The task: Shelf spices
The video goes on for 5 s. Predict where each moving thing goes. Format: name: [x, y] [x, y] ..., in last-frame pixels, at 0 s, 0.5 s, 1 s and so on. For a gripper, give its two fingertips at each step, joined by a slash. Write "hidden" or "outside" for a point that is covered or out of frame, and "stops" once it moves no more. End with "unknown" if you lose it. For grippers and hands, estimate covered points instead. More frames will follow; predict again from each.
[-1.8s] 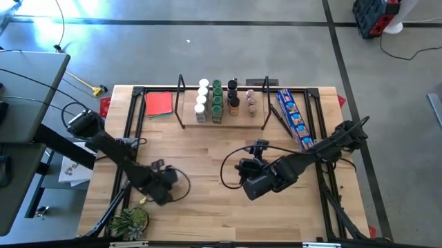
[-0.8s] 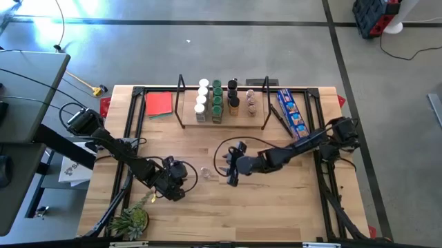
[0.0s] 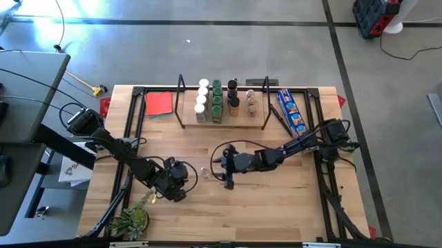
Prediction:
small clear spice jar: [205, 173] [205, 173] [205, 173] [205, 173] [205, 173] [205, 173] [206, 173] [206, 172] [223, 149] hidden hidden
robot's right gripper: [211, 173]/[212, 162] [207, 170]/[208, 159] [201, 174]/[201, 163] [201, 177]/[200, 167] [200, 177]/[200, 170] [201, 182]/[200, 172] [202, 181]/[201, 170] [203, 179]/[202, 172] [216, 158]/[217, 150] [244, 120]/[247, 114] [242, 117]/[246, 112]

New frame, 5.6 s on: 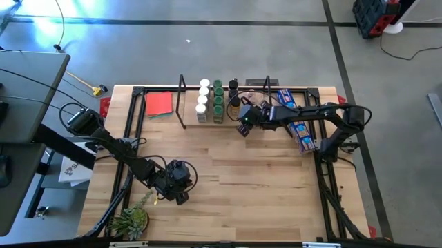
robot's left gripper: [192, 181]/[193, 184] [193, 182]/[193, 184] [193, 182]/[193, 184] [193, 182]/[193, 184] [193, 182]/[193, 184] [193, 182]/[194, 184] [193, 182]/[194, 185] [193, 182]/[194, 185] [196, 183]/[196, 186] [193, 156]/[194, 157] [191, 131]/[191, 131]
robot's right gripper: [244, 119]/[248, 114] [244, 120]/[249, 115] [246, 121]/[251, 115] [247, 119]/[254, 111] [248, 119]/[254, 109] [253, 130]/[254, 127] [256, 121]/[257, 119] [256, 126]/[257, 123] [260, 120]/[262, 118] [253, 124]/[255, 122] [255, 147]/[256, 145]

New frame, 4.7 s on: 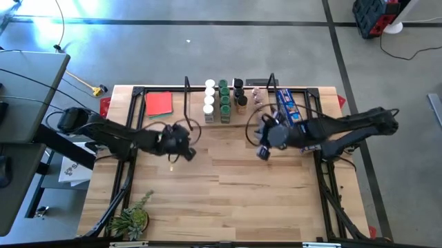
robot's left gripper: [190, 141]/[190, 141] [189, 127]/[189, 127] [186, 121]/[186, 122] [181, 123]/[181, 123] [163, 118]/[163, 118] [168, 123]/[168, 123] [174, 131]/[174, 131] stops
robot's right gripper: [253, 134]/[254, 131] [259, 150]/[260, 147] [263, 149]/[264, 146] [275, 143]/[277, 141] [290, 148]/[289, 146] [288, 150]/[288, 148] [282, 145]/[282, 143] [279, 147]/[279, 146] [279, 147]/[279, 145] [279, 140]/[278, 138] [278, 140]/[278, 138]

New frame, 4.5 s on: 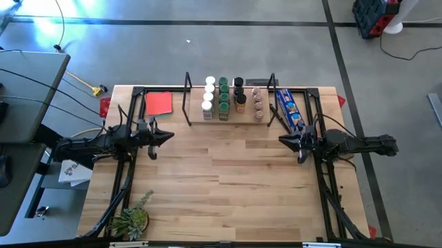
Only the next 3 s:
robot's left gripper: [175, 135]/[175, 135] [175, 134]/[175, 134] [174, 145]/[174, 146] stops

